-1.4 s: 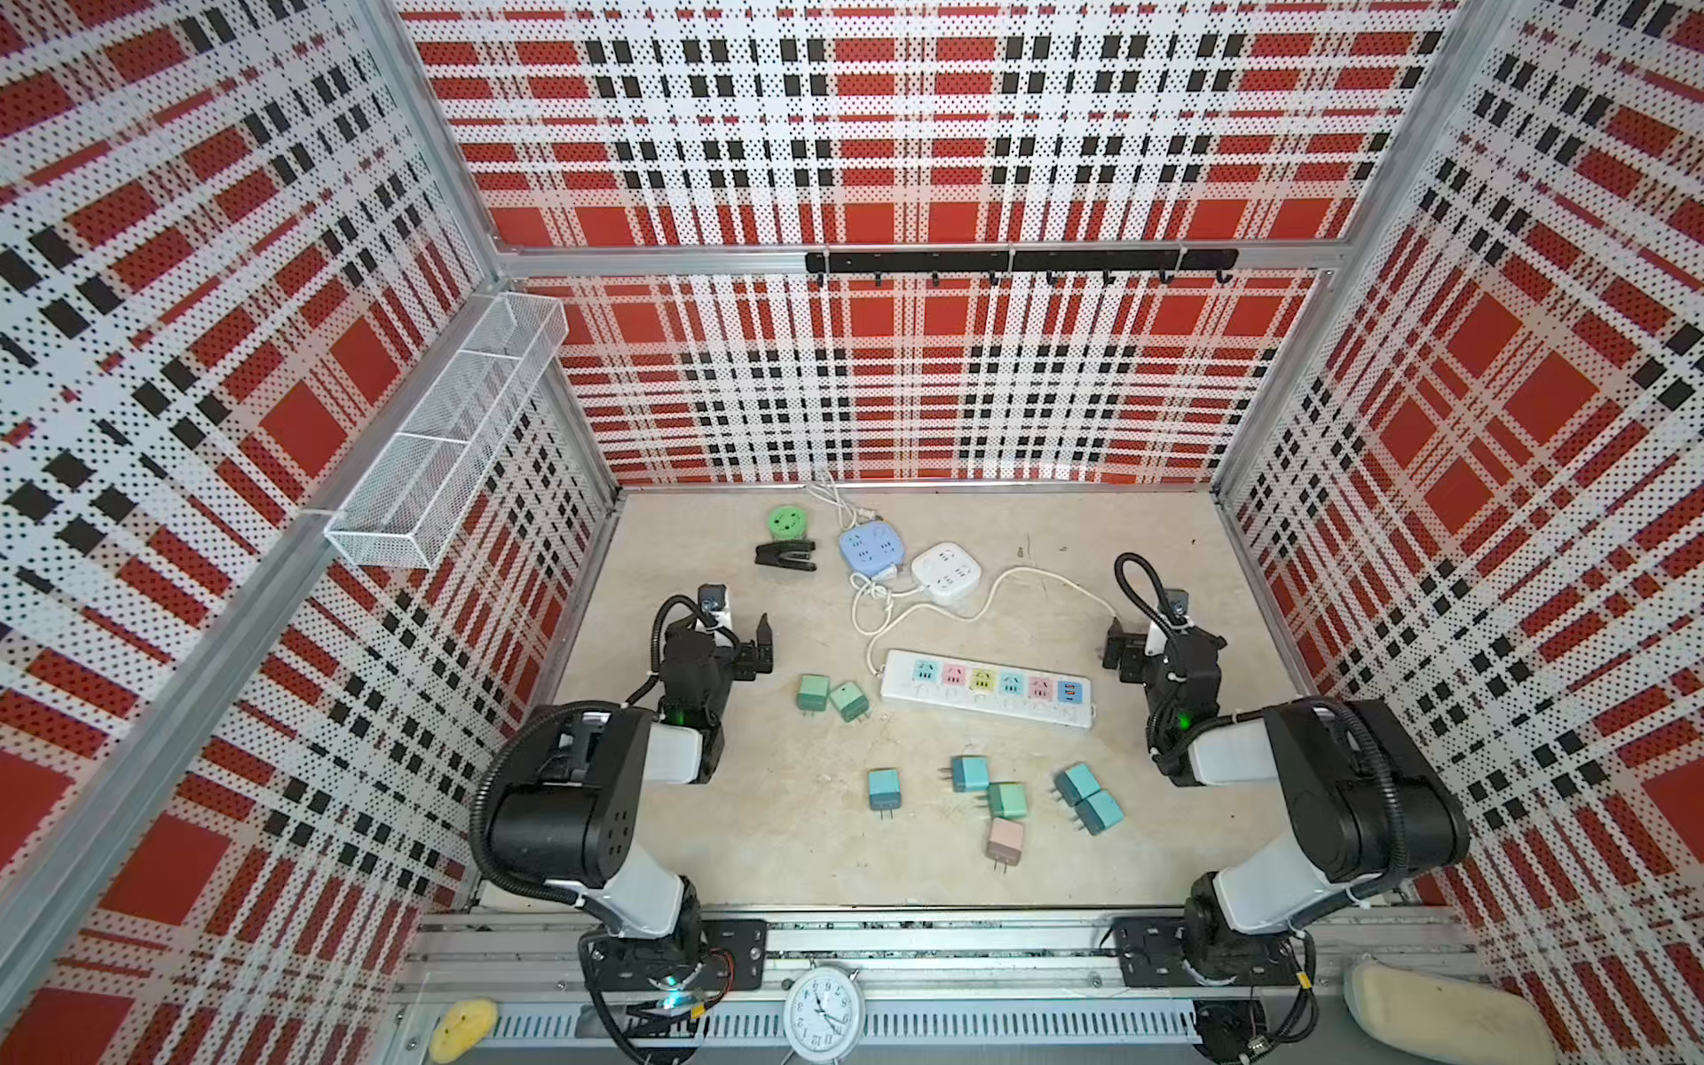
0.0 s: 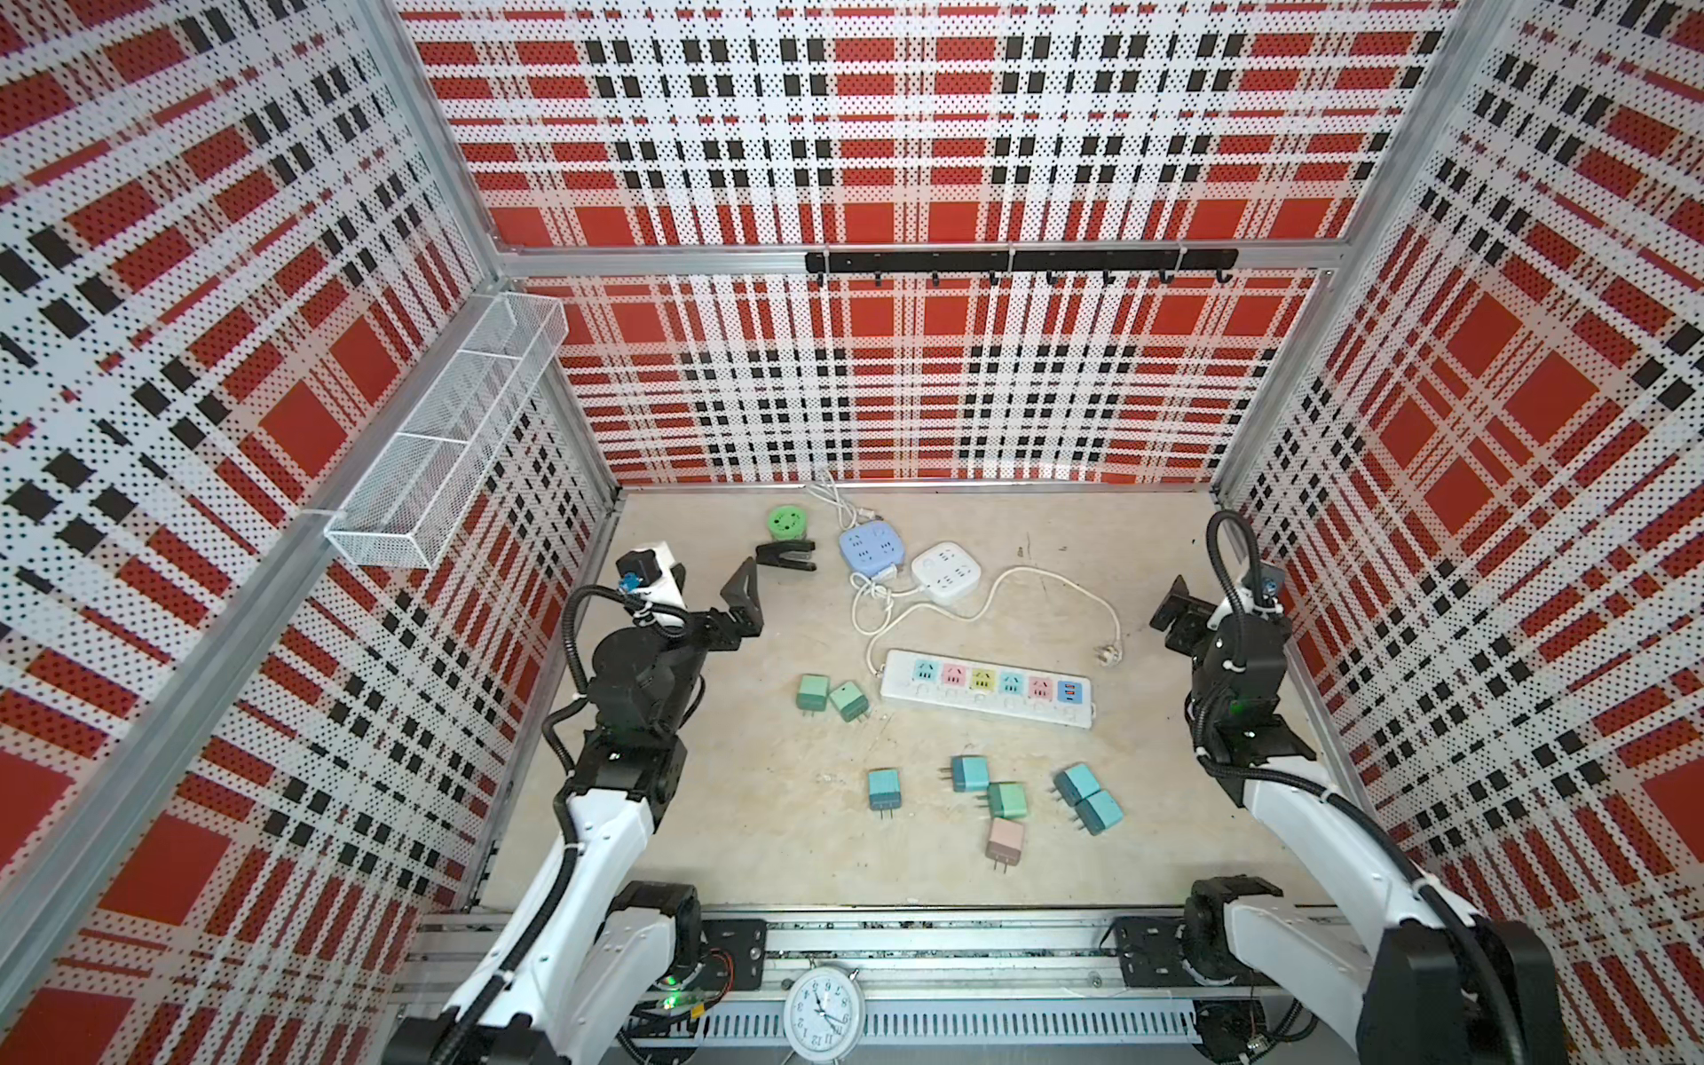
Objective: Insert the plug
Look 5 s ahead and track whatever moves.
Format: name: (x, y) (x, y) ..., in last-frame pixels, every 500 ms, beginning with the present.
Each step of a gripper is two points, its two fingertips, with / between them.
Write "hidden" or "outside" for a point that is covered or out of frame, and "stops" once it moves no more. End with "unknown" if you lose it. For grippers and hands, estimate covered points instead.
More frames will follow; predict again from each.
long white power strip: (985, 690) (985, 690) (985, 690) (985, 690) (985, 690) (985, 690) (972, 683) (958, 671) stops
left gripper: (751, 559)/(668, 551) (810, 606)/(759, 586) (868, 652)/(850, 620) (911, 682)/(908, 642) (924, 690)/(921, 650) (932, 695)/(929, 655) (916, 679)/(911, 639) (903, 671)/(897, 634) (900, 668)/(895, 628) (881, 663)/(871, 620) (869, 648)/(824, 619)
right gripper: (1177, 578)/(1251, 572) (1135, 617)/(1190, 606) (1092, 655)/(1129, 639) (1070, 671)/(1100, 652) (1068, 676)/(1097, 658) (1060, 682)/(1092, 660) (1042, 673)/(1072, 649) (1022, 650)/(1049, 623) (1009, 644)/(1036, 620) (1030, 620)/(1057, 602) (1002, 722)/(1045, 710)

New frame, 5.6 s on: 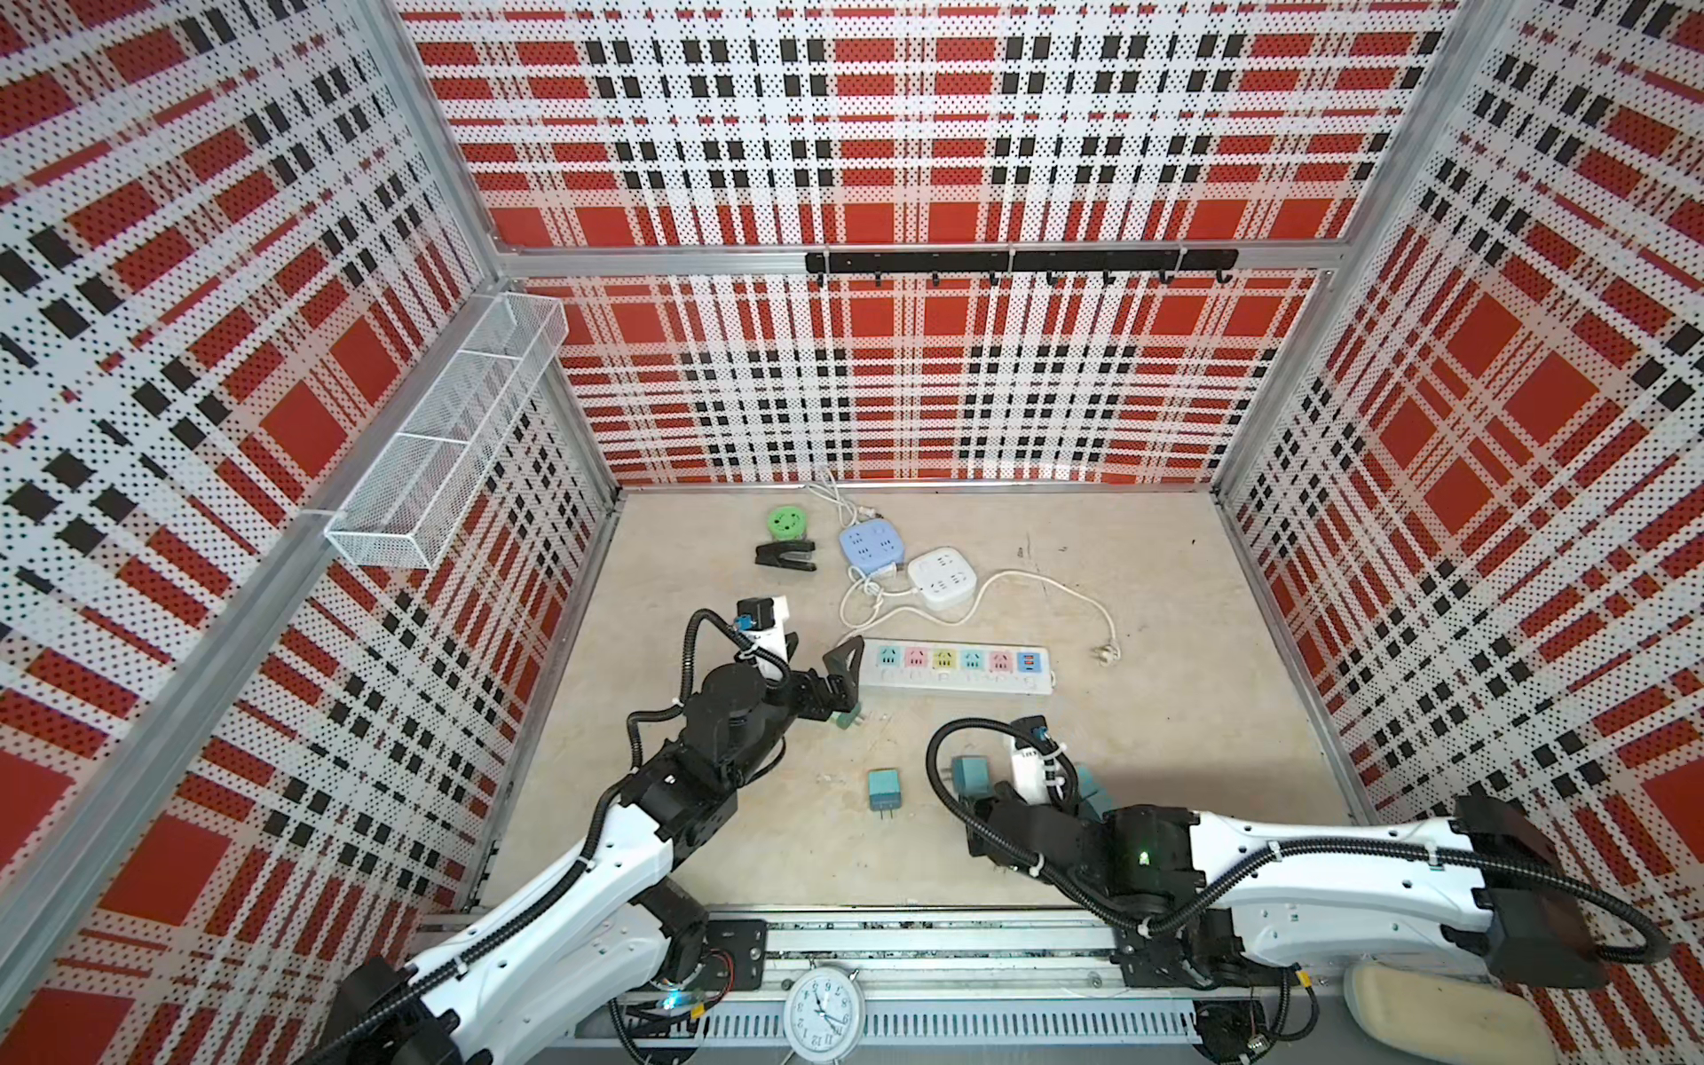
pink plug: hidden hidden hidden (1002, 841) (996, 839) hidden hidden (1022, 722) stops
left gripper: (863, 636)/(783, 620) (868, 634)/(788, 615) (869, 634)/(789, 615) (871, 634)/(791, 615) (881, 638)/(806, 618) (908, 650)/(843, 627) (935, 661)/(880, 636) (982, 690)/(939, 656) (1021, 711)/(986, 676) (1044, 722)/(1020, 692) (1041, 724)/(1026, 701)
right gripper: (972, 839)/(1033, 833) (969, 845)/(1035, 845) (967, 847)/(1029, 849) (971, 845)/(1023, 849) (987, 826)/(1026, 829) (1012, 788)/(1048, 784) (1037, 750)/(1070, 739) (1017, 733)/(1051, 712) (1012, 728)/(1045, 702) stops

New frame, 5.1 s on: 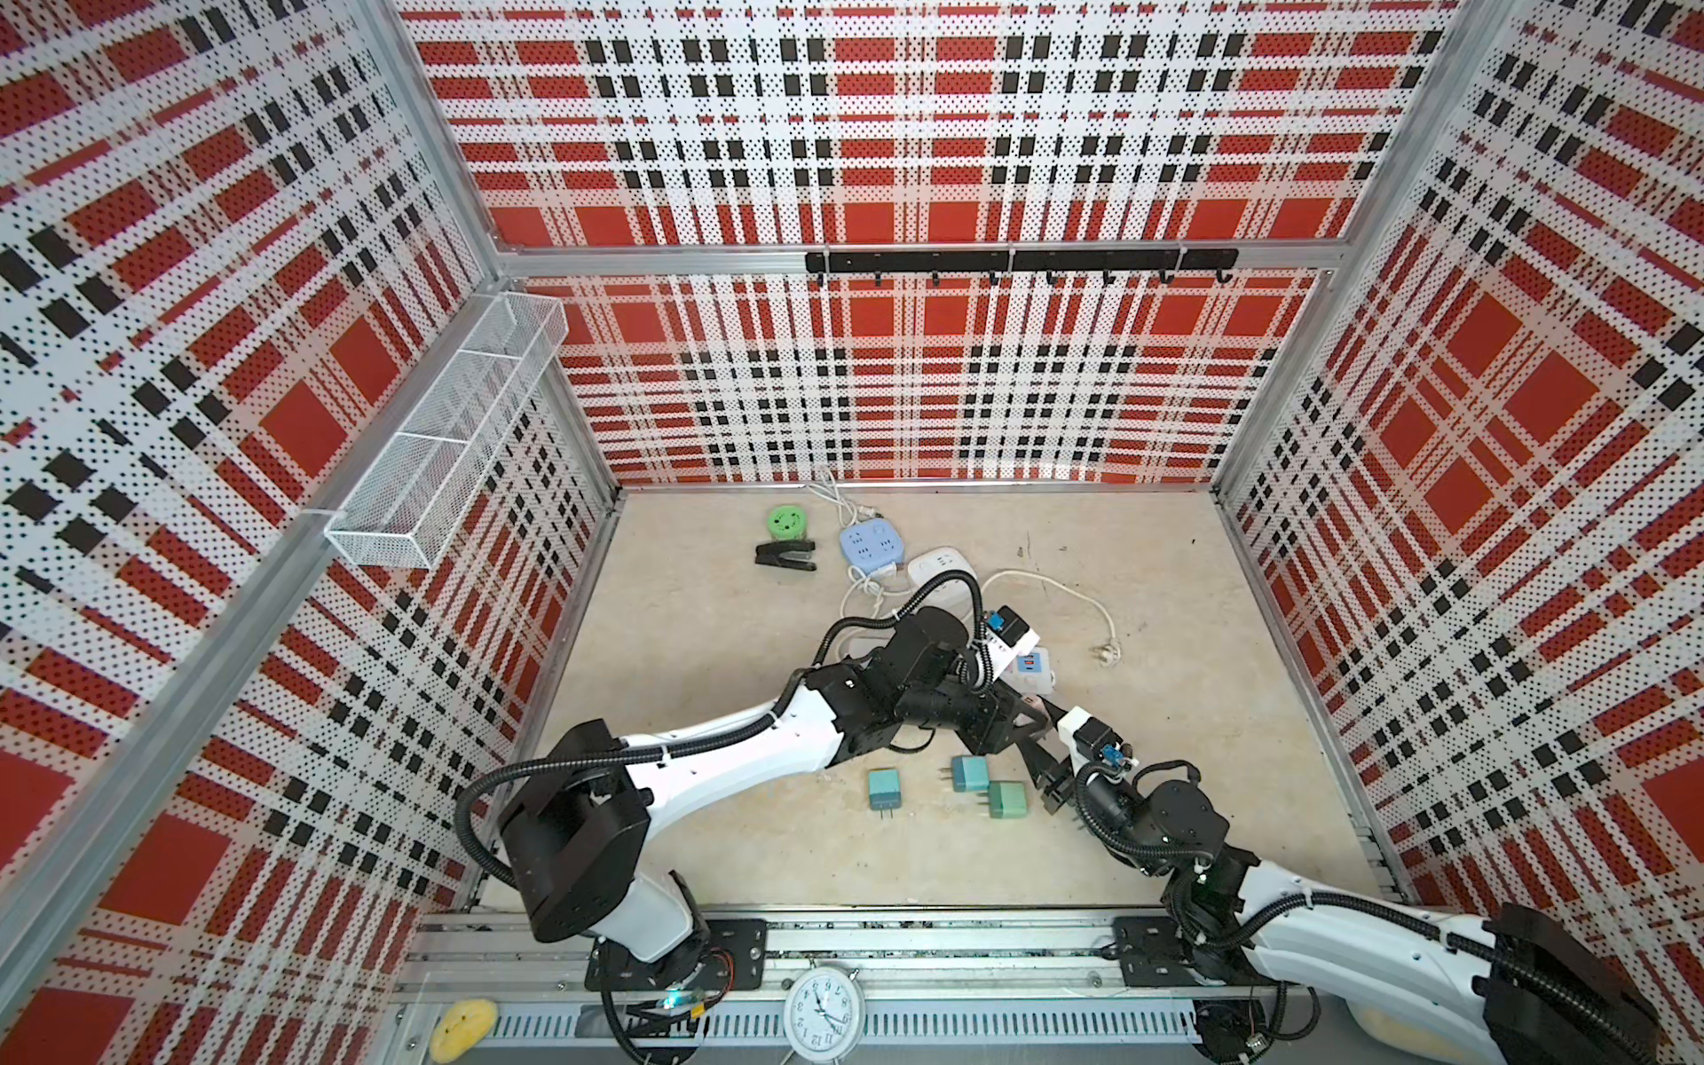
pink plug: (1030, 716) (1014, 711) (950, 692) hidden hidden hidden hidden hidden (1009, 655) stops
left gripper: (1041, 724)/(1028, 703) (1026, 719)/(1012, 699) (961, 704)/(945, 686) (949, 720)/(936, 701) (960, 706)/(950, 687) (1008, 674)/(997, 655) stops
right gripper: (1017, 732)/(1044, 700) (1014, 733)/(1061, 686) (1032, 699)/(1108, 674) (1063, 683)/(1142, 677) (1085, 677)/(1162, 678) (1127, 664)/(1200, 669) (1116, 668)/(1190, 671) stops

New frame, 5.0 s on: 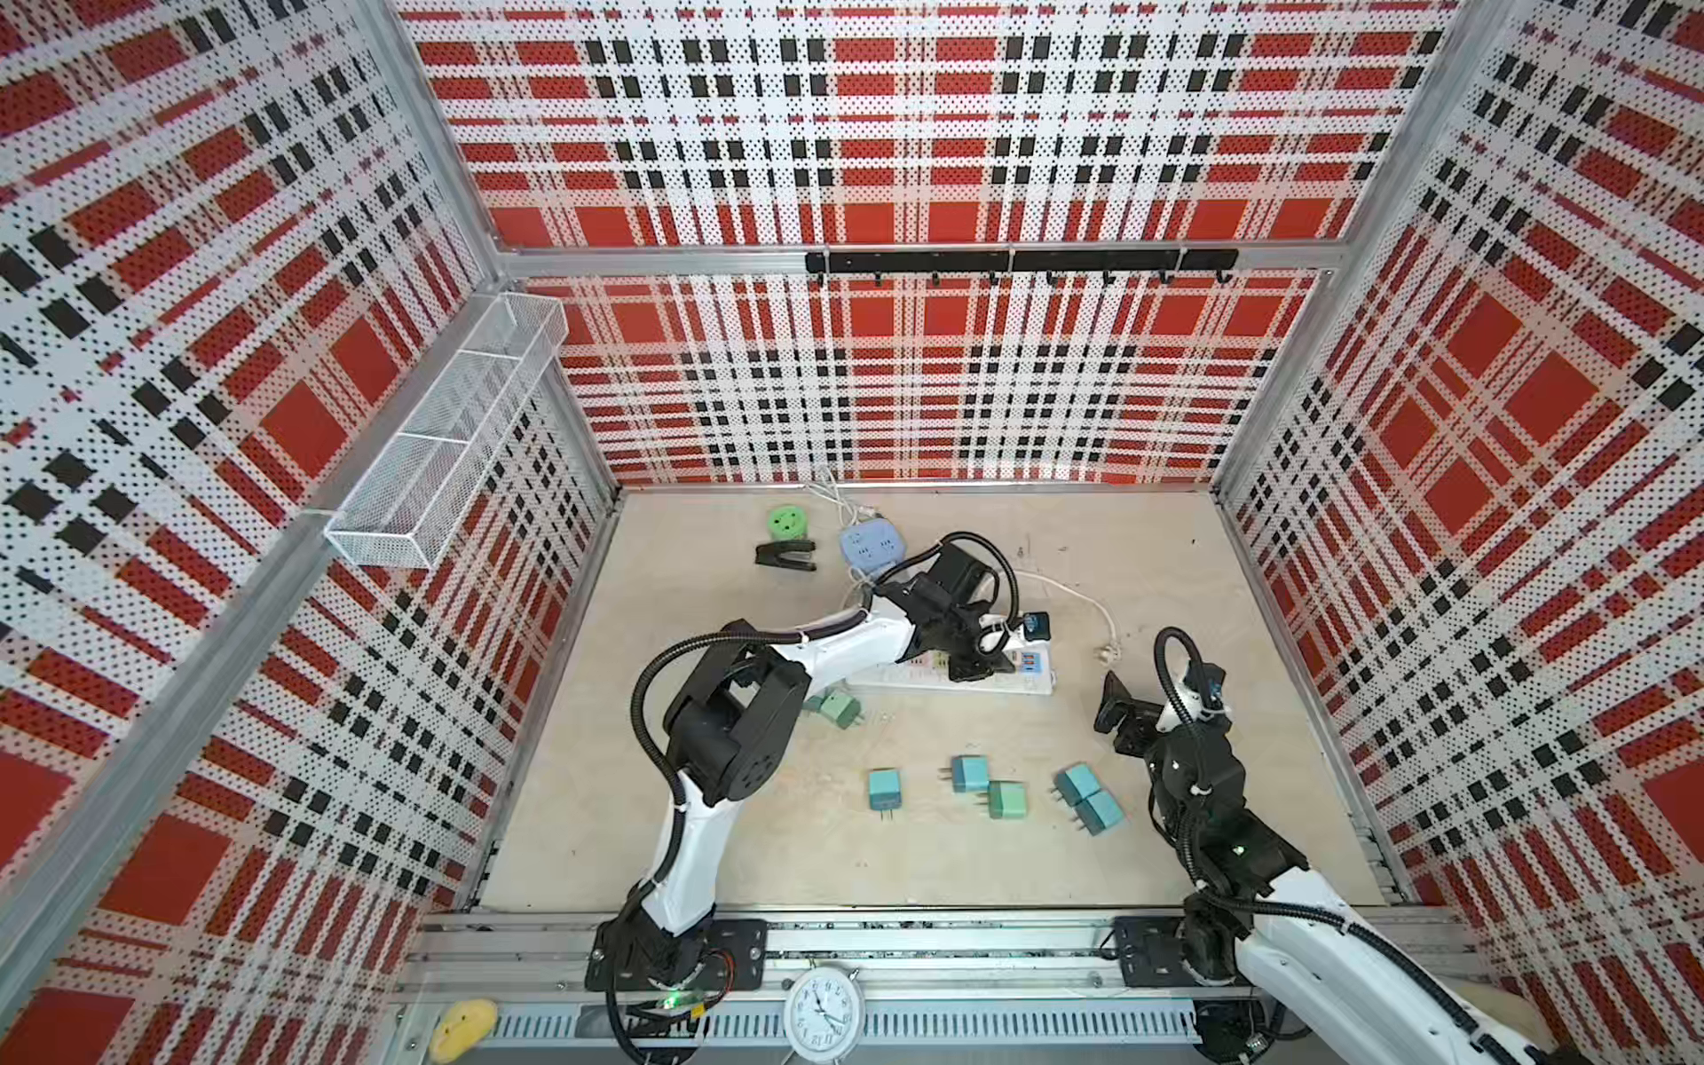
left gripper: (1014, 668)/(1006, 647) (1012, 666)/(1004, 644) (1014, 666)/(1006, 644) (1012, 677)/(1004, 642) (1009, 688)/(1003, 641) (992, 696)/(980, 641) (919, 688)/(877, 653) (881, 675)/(824, 653) (867, 660)/(803, 645) (852, 645)/(783, 637) (849, 639)/(777, 634)
right gripper: (1110, 671)/(1185, 671) (1110, 671)/(1185, 671) (1108, 671)/(1182, 671) (1106, 671)/(1179, 669) (1104, 671)/(1176, 667) (1103, 671)/(1175, 665) (1106, 669)/(1176, 662) (1081, 690)/(1148, 682) (1038, 725)/(1099, 719) (994, 761)/(1050, 755) (980, 779)/(1033, 774)

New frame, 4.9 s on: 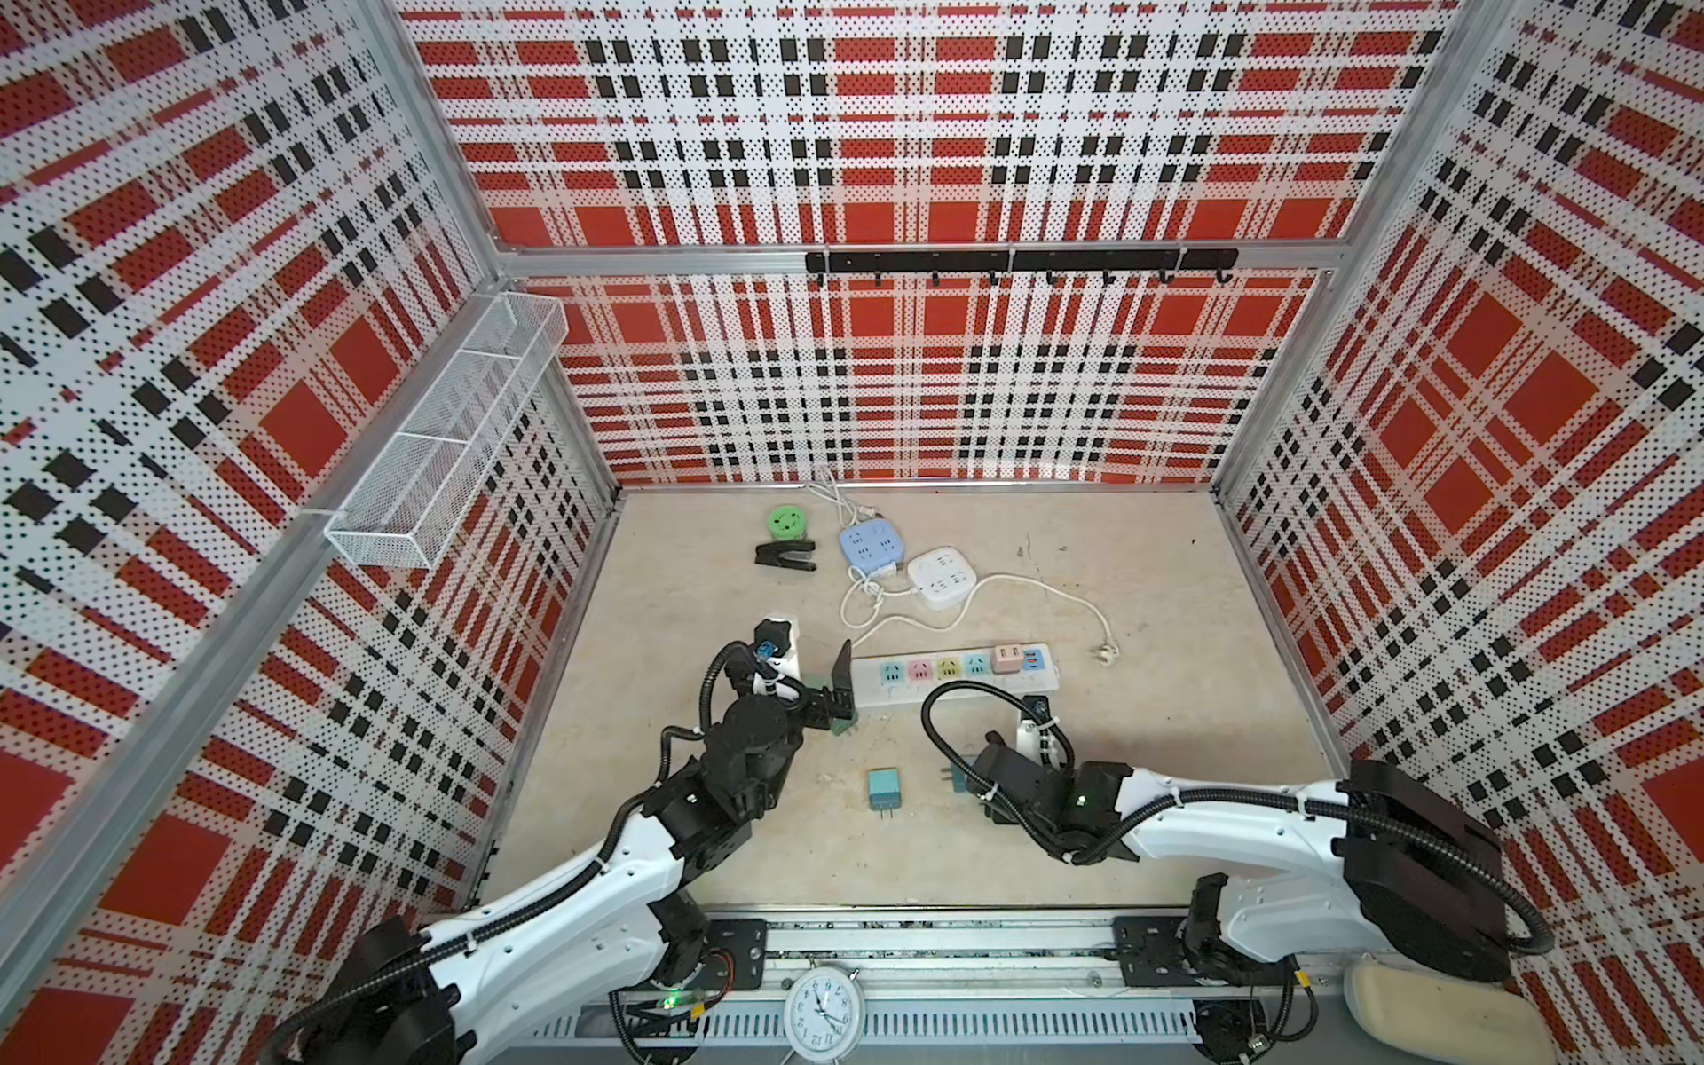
left gripper: (849, 639)/(777, 634) (849, 639)/(777, 634) (851, 641)/(784, 632) (852, 642)/(788, 631) (868, 651)/(801, 635) (898, 673)/(827, 647) (953, 720)/(889, 674) (993, 750)/(939, 687) (1012, 755)/(969, 697) (1027, 756)/(996, 709) (1017, 739)/(993, 714)
right gripper: (980, 777)/(1033, 772) (983, 791)/(1033, 788) (984, 794)/(1030, 793) (987, 796)/(1028, 796) (994, 777)/(1032, 771) (1004, 740)/(1039, 723) (1005, 731)/(1040, 708) (998, 744)/(1029, 713) stops

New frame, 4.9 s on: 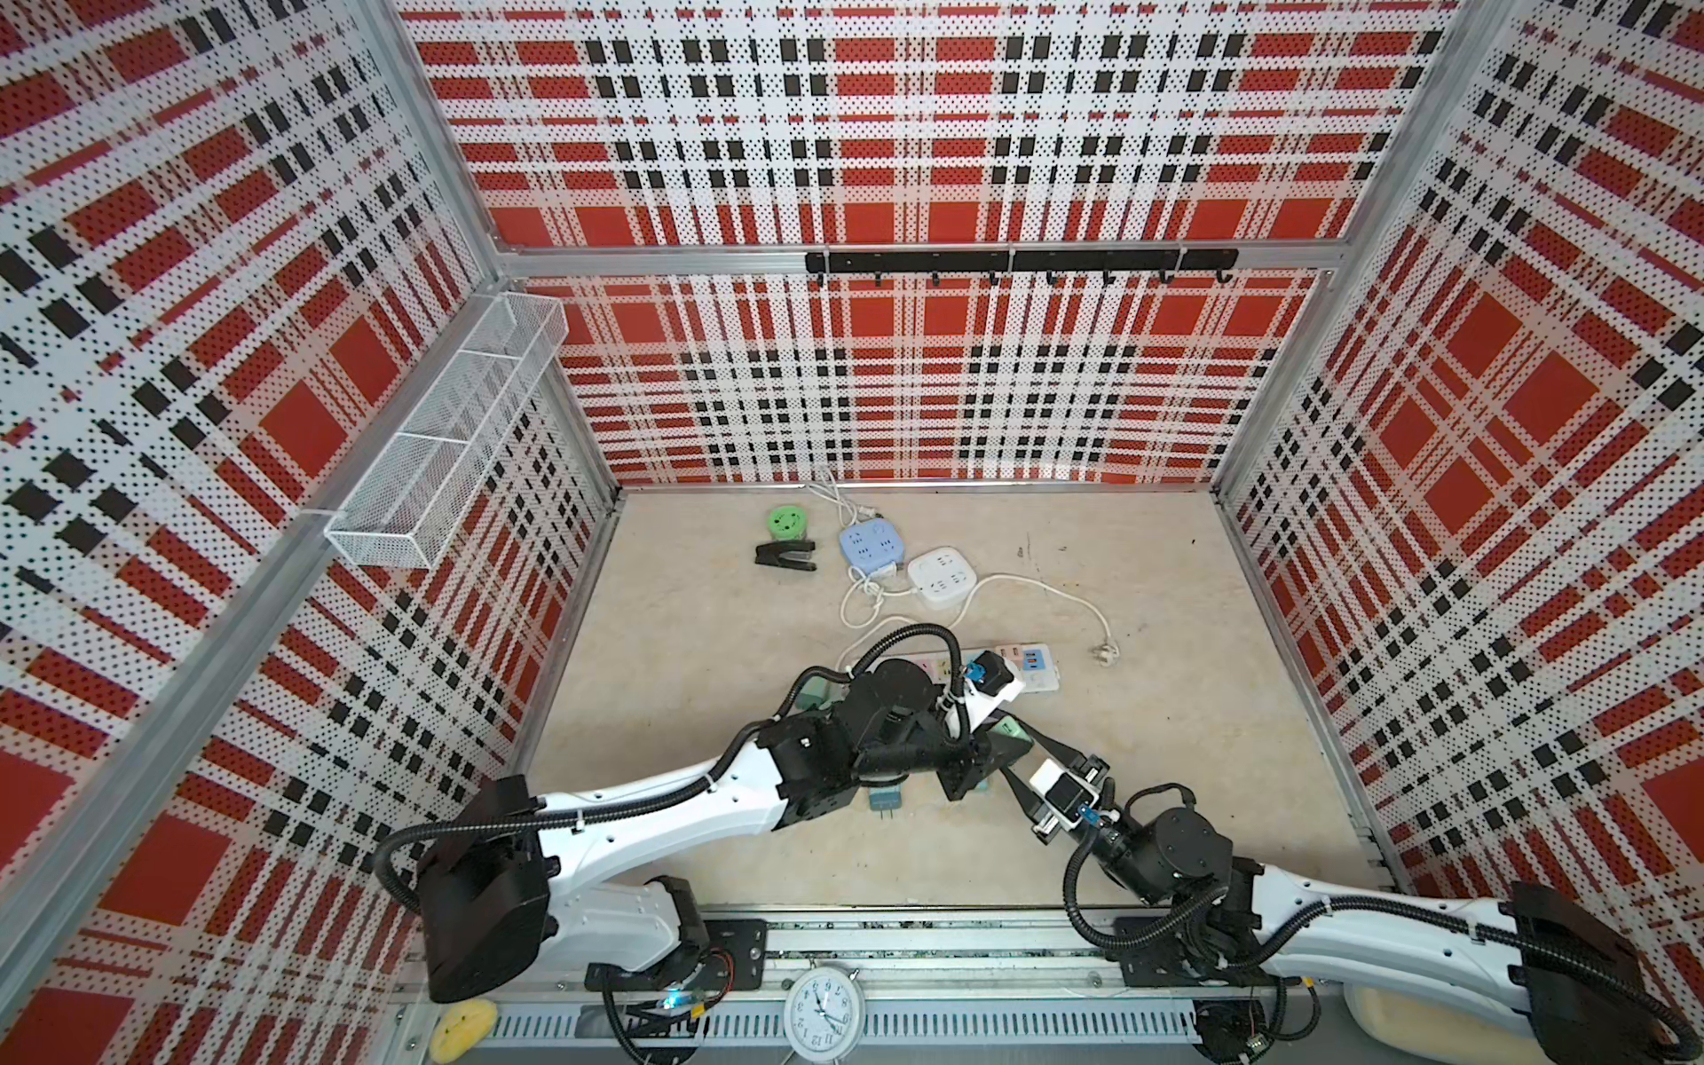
green plug: (1009, 735) (967, 713) (942, 700) hidden hidden hidden hidden (977, 658) stops
left gripper: (1028, 745)/(1004, 719) (986, 722)/(964, 699) (960, 704)/(940, 683) (957, 695)/(940, 674) (955, 685)/(940, 666) (959, 677)/(946, 659) (972, 673)/(960, 655) (985, 669)/(974, 650) stops
right gripper: (996, 756)/(1020, 719) (988, 758)/(1036, 706) (995, 748)/(1060, 694) (1027, 722)/(1094, 686) (1059, 695)/(1127, 678) (1082, 678)/(1152, 673) (1091, 676)/(1162, 671) stops

